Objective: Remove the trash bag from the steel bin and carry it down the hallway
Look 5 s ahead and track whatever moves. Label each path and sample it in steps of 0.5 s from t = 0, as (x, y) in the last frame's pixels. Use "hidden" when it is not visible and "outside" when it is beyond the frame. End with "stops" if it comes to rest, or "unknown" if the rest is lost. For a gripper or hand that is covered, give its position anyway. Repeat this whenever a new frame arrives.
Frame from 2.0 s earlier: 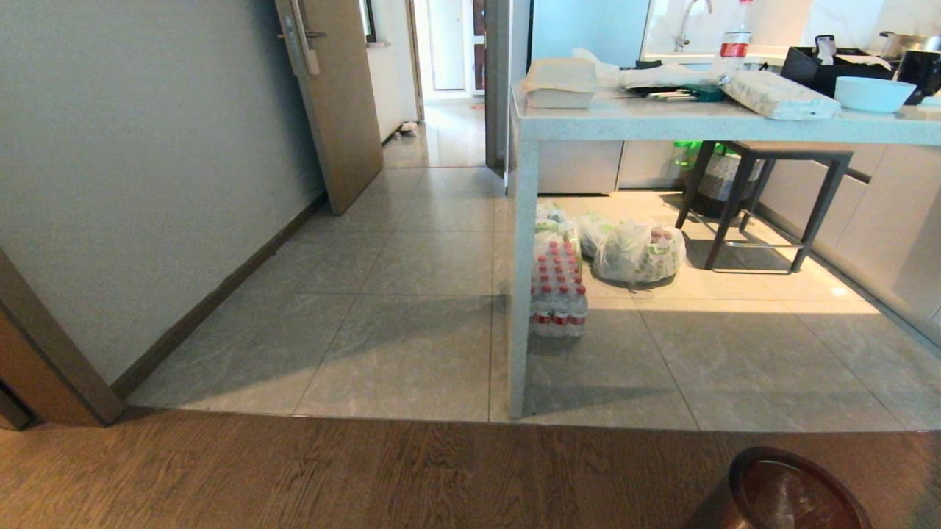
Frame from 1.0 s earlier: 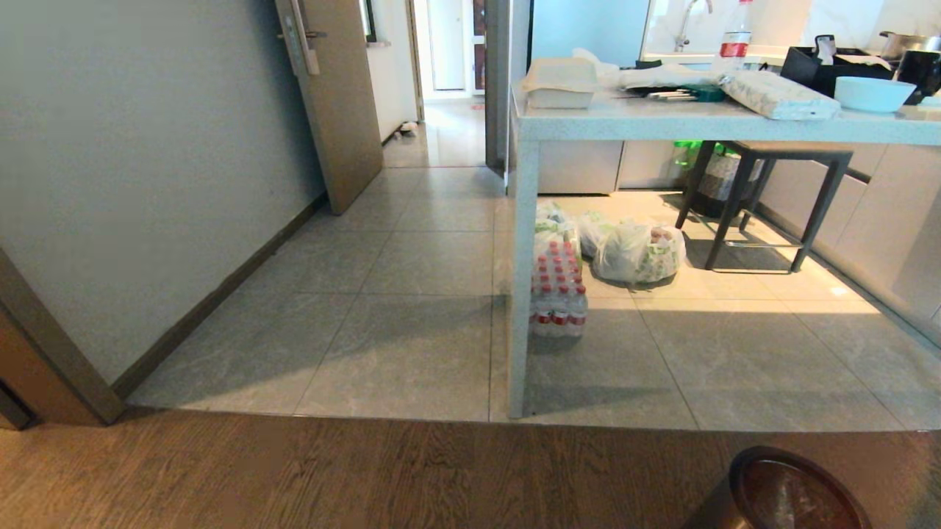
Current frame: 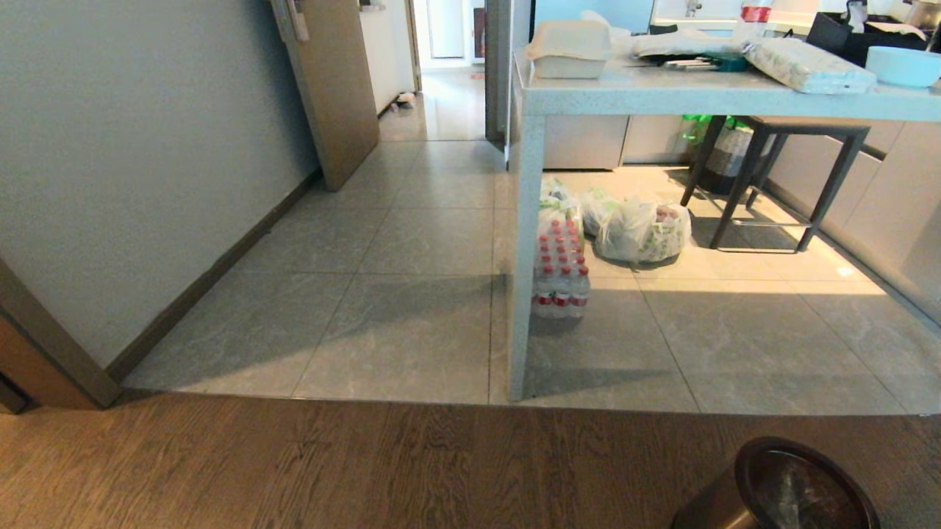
steel bin outer shell with black rim: (779, 497) (781, 488) (786, 479) (793, 474) stops
translucent trash bag: (800, 494) (811, 485) (821, 477) (829, 471) stops
robot's right gripper: outside outside outside outside outside outside outside (863, 407) (840, 435) (814, 438) (783, 436)

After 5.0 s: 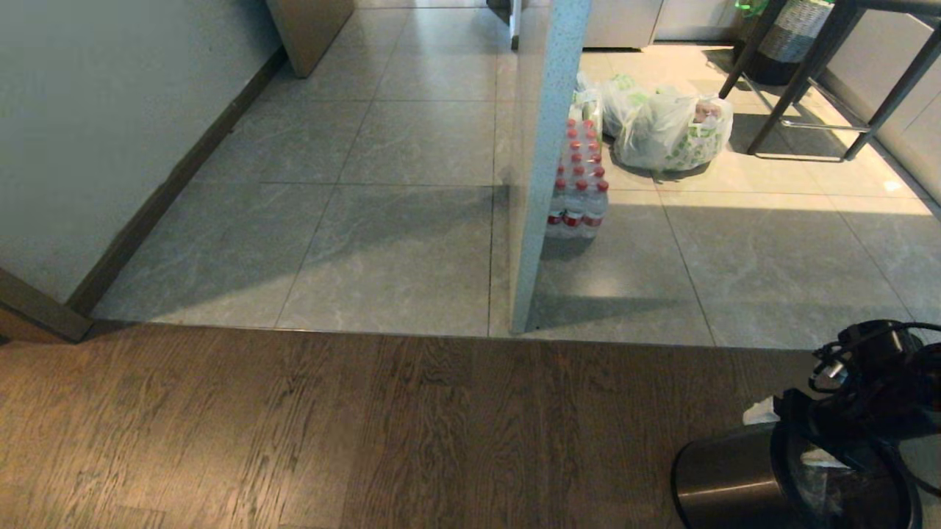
steel bin outer shell with black rim: (794, 473) (794, 473) (794, 473) (794, 473) (785, 467) (807, 465) (827, 454) (846, 442) (844, 406) (831, 359) (818, 312)
translucent trash bag: (831, 470) (831, 470) (831, 470) (831, 470) (818, 467) hidden hidden hidden hidden hidden (794, 457)
robot's right gripper: (783, 436) (766, 428) (756, 423) (755, 423) (763, 421) (788, 413) (840, 392) (921, 396) outside outside outside

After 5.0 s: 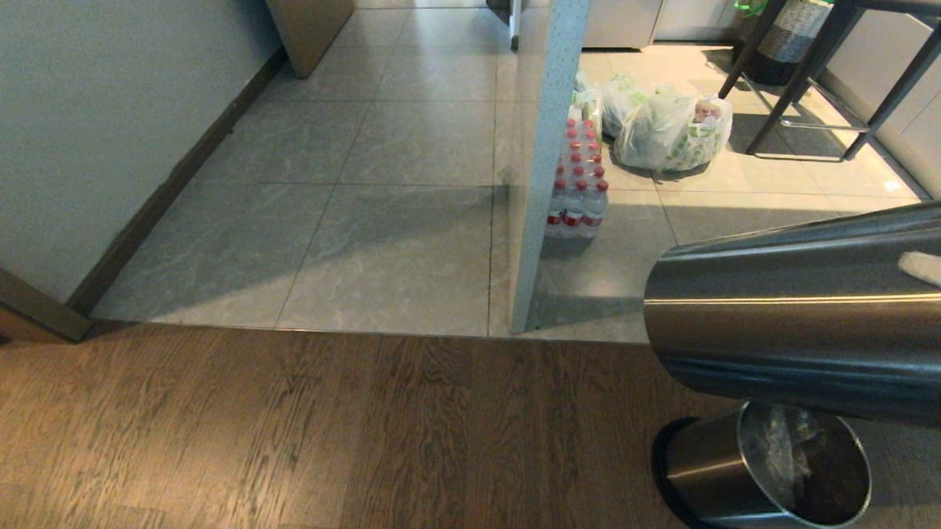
steel bin outer shell with black rim: (818, 312) (756, 282) (693, 300) (657, 323) (639, 330) (626, 335) stops
robot's right gripper: outside (792, 243) (697, 259) (647, 284) (627, 301) (612, 304) (612, 309) (617, 291) (673, 320) (813, 406) (828, 437)

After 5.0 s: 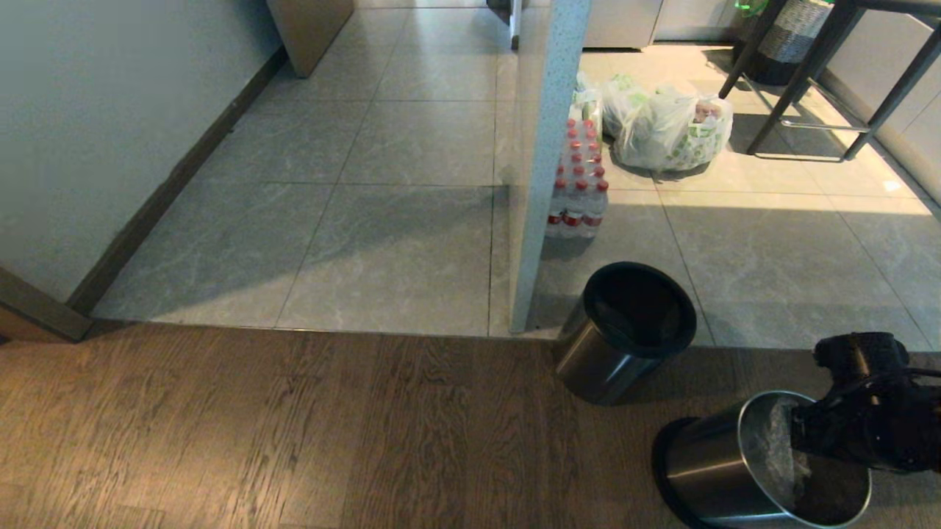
robot's right gripper: (828, 437) (839, 446) (802, 426) (793, 439) (784, 430) (779, 429) (776, 431) (775, 429) (771, 430) (770, 430) (790, 427)

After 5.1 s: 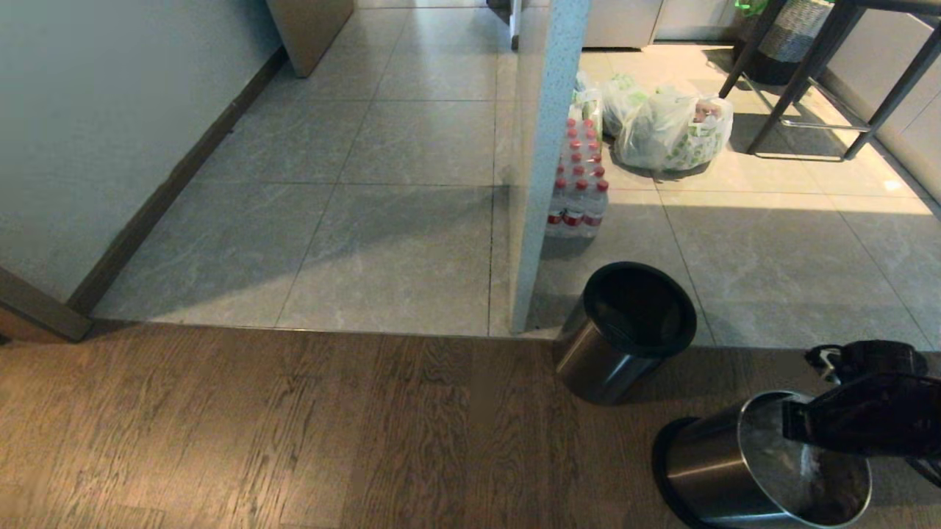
translucent trash bag: (800, 457) (812, 448) (844, 452) (852, 463) (840, 476) (832, 470) (830, 470) (825, 460) (818, 450) stops
robot's right gripper: (796, 426) (854, 415) (931, 421) outside (915, 485) (874, 444) (868, 459) (889, 460) (900, 453) (916, 470) (895, 450)

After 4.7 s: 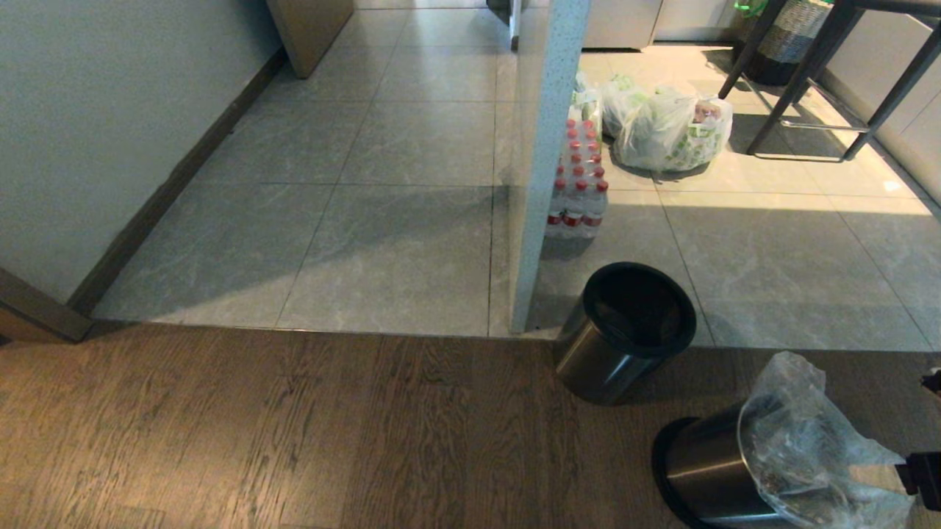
robot's right gripper: (904, 470) (893, 435) (881, 447) (878, 457) (878, 441) (869, 448) (855, 450) (830, 448) (833, 445) (837, 445) (826, 444)

